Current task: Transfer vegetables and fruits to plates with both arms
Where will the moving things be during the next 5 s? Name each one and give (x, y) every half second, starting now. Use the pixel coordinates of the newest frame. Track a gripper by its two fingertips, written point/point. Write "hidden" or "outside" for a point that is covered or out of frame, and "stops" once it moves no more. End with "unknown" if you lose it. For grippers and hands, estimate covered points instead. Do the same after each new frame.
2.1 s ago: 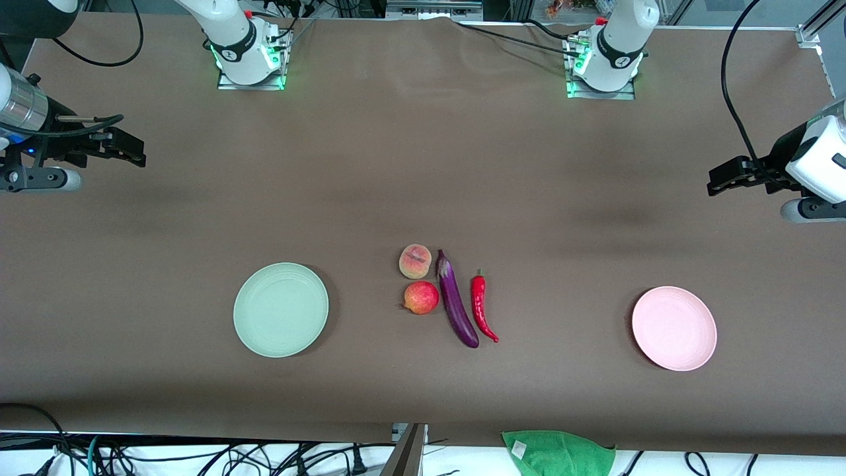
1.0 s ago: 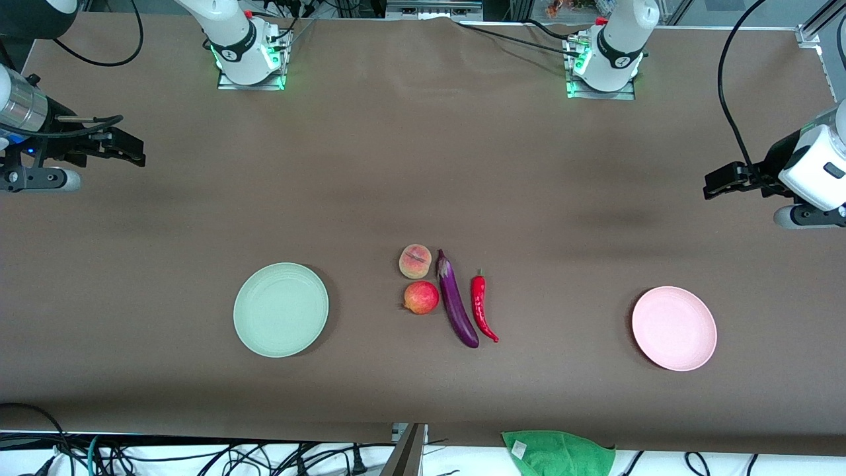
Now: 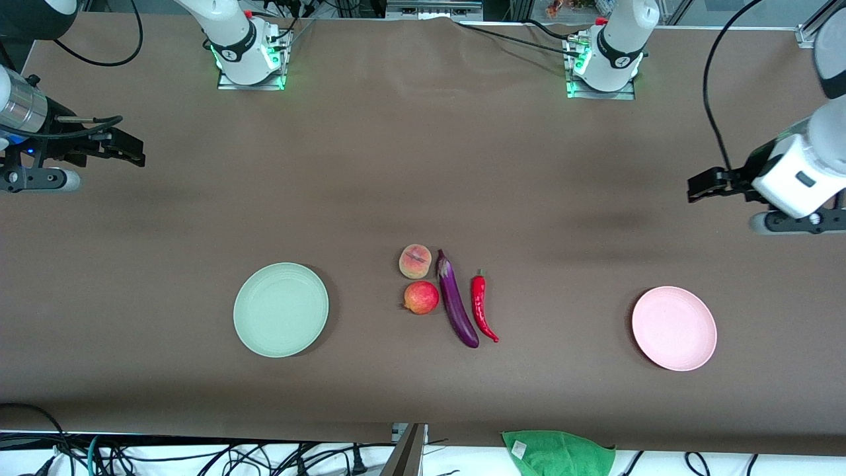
red chili pepper: (481, 308) (481, 308) (481, 308) (481, 308) (481, 308) (481, 308) (487, 311) (522, 326) (556, 342) (591, 340) (627, 334)
robot's left gripper: (691, 197)/(743, 195) (603, 211)/(654, 206) (517, 253)/(559, 242) (474, 269)/(511, 259) (468, 283)/(502, 276) (470, 297)/(503, 291) (472, 301)/(500, 298) (480, 303)/(490, 302) (524, 329)/(534, 328) (631, 331)/(642, 332) (657, 315)/(668, 317)
robot's right gripper: (88, 162)/(141, 162) (87, 162)/(141, 162) (87, 162)/(141, 162) (89, 163)/(142, 163) (91, 178)/(144, 177) (116, 200)/(167, 196) (139, 212)/(187, 206) (167, 212)/(210, 205) (275, 233)/(314, 237) (374, 254)/(410, 260) (388, 262)/(423, 264)

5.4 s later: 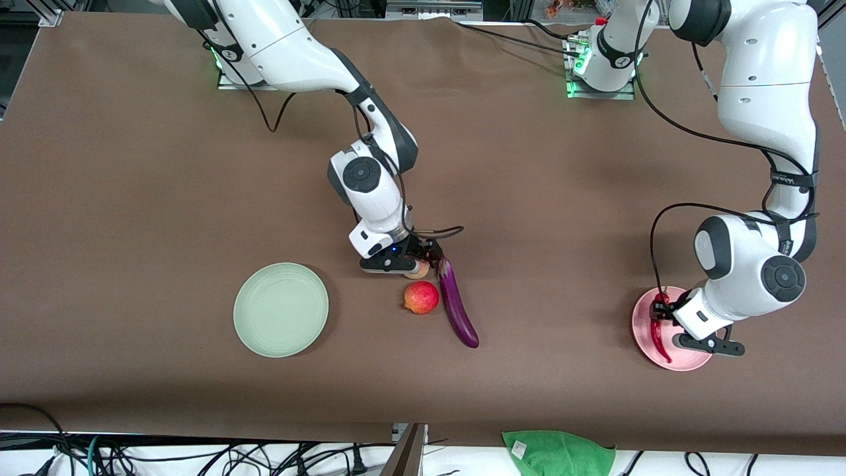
peach: (415, 262) (409, 267) (346, 281) (271, 294) (280, 278) stops
red pomegranate: (420, 297) (420, 297) (420, 297) (420, 297) (420, 297) (420, 297) (420, 297) (421, 296) (394, 298) (346, 300) (290, 301)
purple eggplant: (455, 301) (455, 301) (455, 301) (455, 301) (455, 301) (455, 301) (461, 300) (491, 311) (582, 325) (690, 327) (689, 317)
robot's left gripper: (653, 319)/(672, 322) (639, 326)/(675, 328) (580, 324)/(613, 320) (503, 308)/(536, 300) (457, 297)/(489, 291) (445, 292)/(476, 286) (443, 291)/(468, 286) (467, 303)/(475, 301) (581, 319)/(583, 319) (682, 314)/(684, 314) (677, 304)/(681, 305)
robot's right gripper: (398, 264)/(432, 266) (396, 270)/(425, 272) (332, 282)/(363, 285) (253, 304)/(285, 303) (303, 286)/(337, 294) (369, 288)/(397, 304) (391, 308)/(415, 327) (411, 291)/(436, 308) (408, 296)/(430, 310) (326, 298)/(356, 308) (269, 300)/(304, 305)

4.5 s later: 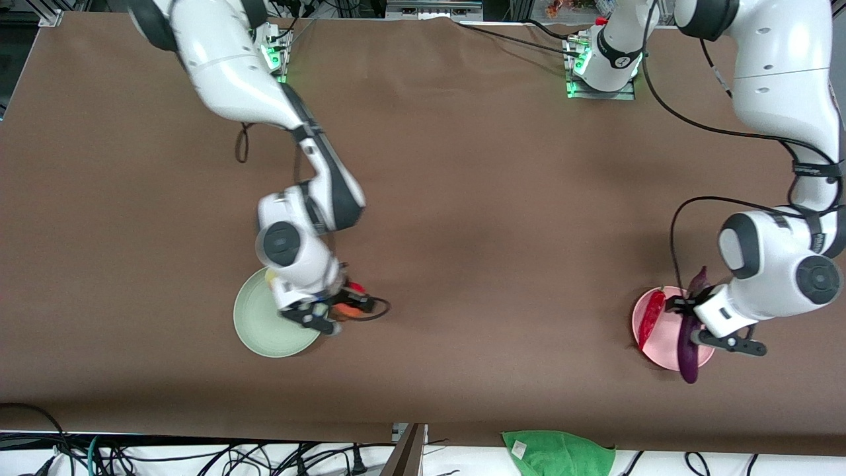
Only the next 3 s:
red pomegranate: (349, 300) (290, 300) (289, 314) (282, 310) stops
purple eggplant: (690, 328) (690, 317) (674, 317) stops
robot's left gripper: (680, 314)/(682, 315) (678, 304)/(681, 305) (671, 311)/(698, 317) (696, 289)/(736, 298) (752, 256)/(804, 267) (756, 209)/(810, 210) (746, 194)/(799, 193)
robot's right gripper: (331, 298)/(361, 309) (271, 299)/(305, 305) (256, 304)/(294, 308) (208, 258)/(251, 263) (146, 200)/(193, 202) (104, 192)/(154, 188) (97, 178)/(147, 172)

